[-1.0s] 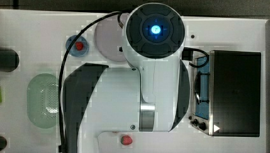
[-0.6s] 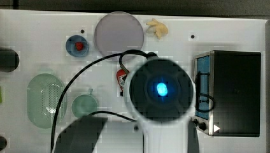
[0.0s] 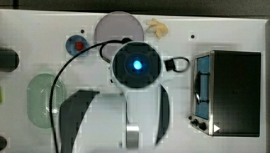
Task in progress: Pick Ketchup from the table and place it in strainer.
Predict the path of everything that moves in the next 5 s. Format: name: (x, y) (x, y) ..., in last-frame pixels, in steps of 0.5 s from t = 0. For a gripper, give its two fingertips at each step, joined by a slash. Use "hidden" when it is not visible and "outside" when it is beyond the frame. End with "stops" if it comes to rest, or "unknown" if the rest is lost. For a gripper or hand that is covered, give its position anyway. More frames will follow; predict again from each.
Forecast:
red ketchup bottle: hidden hidden hidden hidden hidden hidden hidden (84, 86) (47, 101) (50, 98) (53, 96)
gripper: (145, 86)/(121, 73) (140, 84)/(119, 86) (138, 80)/(119, 83) (135, 86)/(118, 89) (133, 86)/(118, 89) (131, 84)/(119, 87) (130, 76)/(115, 80) (89, 75)/(71, 78) (52, 100)/(36, 101) (49, 103)/(34, 103) (57, 98)/(37, 96)

